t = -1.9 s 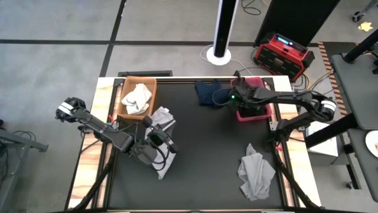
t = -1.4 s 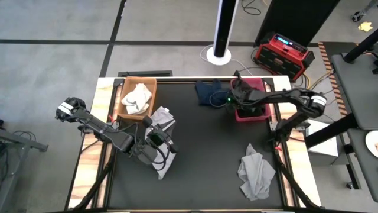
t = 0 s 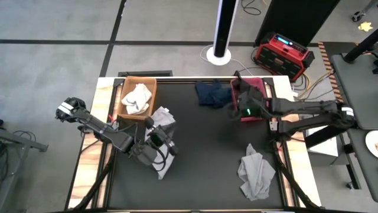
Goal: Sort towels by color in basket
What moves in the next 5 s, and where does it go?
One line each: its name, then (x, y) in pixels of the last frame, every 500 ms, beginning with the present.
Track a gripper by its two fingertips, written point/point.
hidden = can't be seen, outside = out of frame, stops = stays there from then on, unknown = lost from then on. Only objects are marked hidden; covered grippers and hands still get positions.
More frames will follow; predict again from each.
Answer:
left gripper: (175, 122)/(177, 124) (181, 135)/(183, 137) (177, 141)/(179, 142) (170, 145)/(173, 147) (171, 146)/(176, 148) (174, 146)/(182, 150) (174, 146)/(186, 151) (161, 150)/(175, 155) (157, 150)/(172, 156) (157, 150)/(170, 155) (160, 150)/(165, 152)
right gripper: (237, 112)/(240, 99) (231, 128)/(231, 118) (230, 132)/(229, 121) (230, 132)/(230, 121) (233, 136)/(234, 124) (237, 141)/(240, 128) (240, 145)/(245, 131) stops

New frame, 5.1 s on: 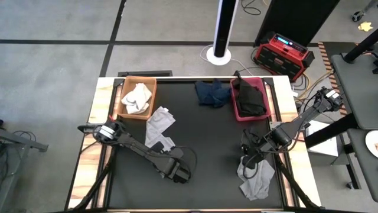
pale lavender towel: (160, 137) (166, 133) (171, 125) (177, 131) (181, 138) (181, 138) (184, 137) (194, 129) (199, 126) (198, 127) (196, 128)
left gripper: (161, 150)/(164, 151) (165, 140)/(167, 141) (165, 125)/(167, 127) (171, 127)/(173, 129) (176, 133)/(180, 136) (177, 133)/(182, 138) (174, 130)/(181, 139) (169, 125)/(176, 139) (178, 126)/(183, 141) (186, 122)/(190, 137) (189, 120)/(192, 130)
right gripper: (239, 144)/(244, 130) (229, 139)/(236, 127) (221, 132)/(223, 120) (212, 136)/(208, 122) (203, 140)/(199, 128) (195, 139)/(193, 131) (190, 136)/(190, 132) (197, 122)/(197, 120) (200, 114)/(200, 112) (198, 117)/(198, 114) (196, 121)/(196, 119)

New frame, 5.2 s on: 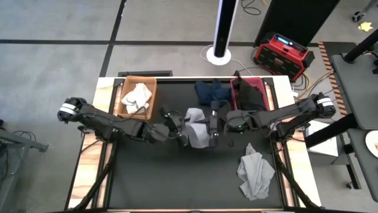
pale lavender towel: (196, 128) (188, 125) (181, 122) (178, 123) (185, 134) (189, 144) (192, 141) (194, 135) (194, 133) (195, 134) (196, 135)
left gripper: (190, 119)/(193, 127) (181, 115)/(183, 121) (172, 111)/(173, 115) (173, 114)/(174, 116) (186, 125)/(186, 127) (188, 128)/(187, 133) (181, 118)/(180, 132) (179, 119)/(179, 135) (184, 123)/(184, 138) (188, 126)/(189, 138) (192, 131)/(192, 138)
right gripper: (194, 123)/(194, 121) (197, 129)/(197, 121) (199, 134)/(199, 120) (202, 138)/(201, 120) (202, 139)/(200, 121) (197, 135)/(198, 126) (200, 131)/(200, 127) (201, 127)/(201, 124) stops

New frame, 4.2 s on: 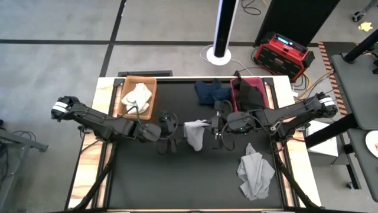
pale lavender towel: (194, 133) (195, 135) (196, 136) (194, 133) (176, 114) (158, 95) (139, 85) (141, 92) stops
left gripper: (186, 124)/(187, 138) (190, 128)/(190, 138) (193, 133)/(194, 138) (192, 133)/(193, 135) (174, 114)/(175, 116) (156, 95)/(158, 97) (140, 80)/(142, 82) (141, 90)/(143, 92) (137, 92)/(146, 99) (136, 91)/(146, 98) (136, 90)/(145, 96)
right gripper: (202, 125)/(202, 122) (202, 125)/(202, 123) (202, 125)/(202, 123) (203, 125)/(204, 122) (208, 121)/(209, 115) (213, 118)/(214, 108) stops

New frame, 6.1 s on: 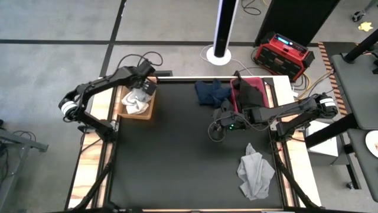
left gripper: (136, 89)/(141, 92) (136, 90)/(142, 94) (136, 92)/(143, 96) (138, 93)/(144, 97) (139, 94)/(146, 99) (141, 95)/(148, 100) (164, 120)/(169, 128) (156, 123)/(163, 135) (158, 124)/(165, 136) stops
right gripper: (213, 120)/(214, 109) (213, 120)/(214, 109) (213, 120)/(214, 109) (214, 120)/(215, 110) (214, 122)/(216, 112) (215, 124)/(217, 113) (211, 118)/(214, 106) (210, 105)/(211, 92) (210, 102)/(210, 91) (210, 99)/(211, 93) (210, 98)/(211, 96)

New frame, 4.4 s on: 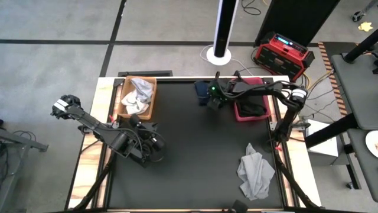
navy blue towel: (211, 95) (210, 95) (205, 117) (205, 127) (207, 134) (206, 135) (202, 136) (199, 137) (195, 134) (191, 140) (192, 142)
left gripper: (158, 124)/(165, 136) (160, 125)/(166, 138) (163, 125)/(169, 140) (170, 130)/(174, 146) (179, 132)/(182, 147) (188, 136)/(191, 150) (188, 130)/(189, 140) (187, 125)/(188, 130) (185, 121)/(185, 123) (180, 123)/(180, 125) (183, 126)/(183, 128)
right gripper: (210, 99)/(211, 93) (210, 98)/(211, 95) (216, 108)/(217, 106) (212, 113)/(212, 111) (212, 116)/(212, 114) (212, 118)/(212, 116) (213, 129)/(212, 122) (215, 140)/(212, 129) (213, 146)/(212, 133) (217, 142)/(215, 126) (213, 146)/(211, 128)

